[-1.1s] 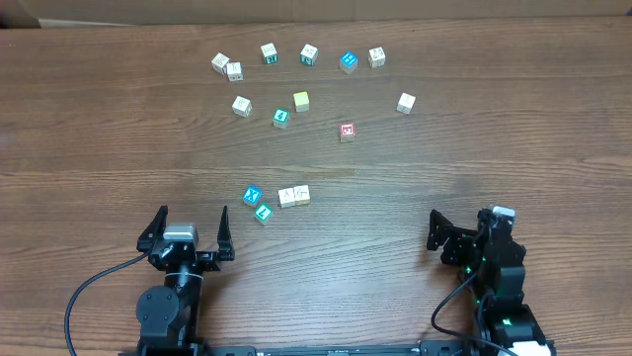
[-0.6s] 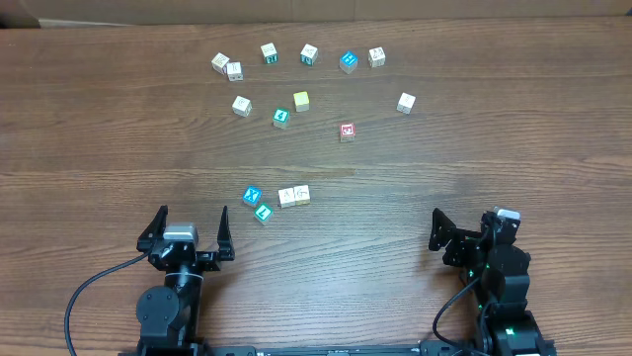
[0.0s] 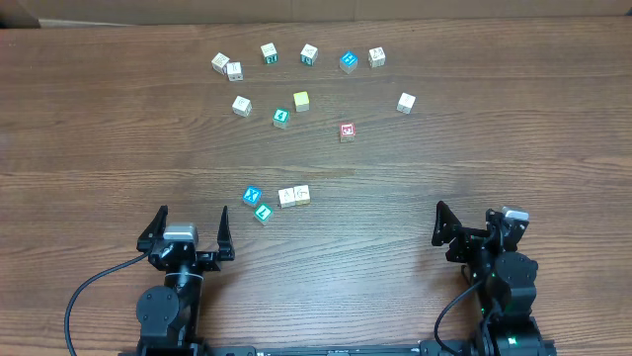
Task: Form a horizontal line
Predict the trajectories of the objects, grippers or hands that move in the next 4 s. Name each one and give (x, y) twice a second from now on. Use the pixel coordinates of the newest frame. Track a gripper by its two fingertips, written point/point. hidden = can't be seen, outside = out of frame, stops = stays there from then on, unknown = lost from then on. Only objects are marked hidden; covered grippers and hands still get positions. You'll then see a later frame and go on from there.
robot's right gripper: (442, 205)/(486, 210) (445, 201)/(489, 206) (446, 198)/(491, 200) (443, 200)/(492, 196) stops

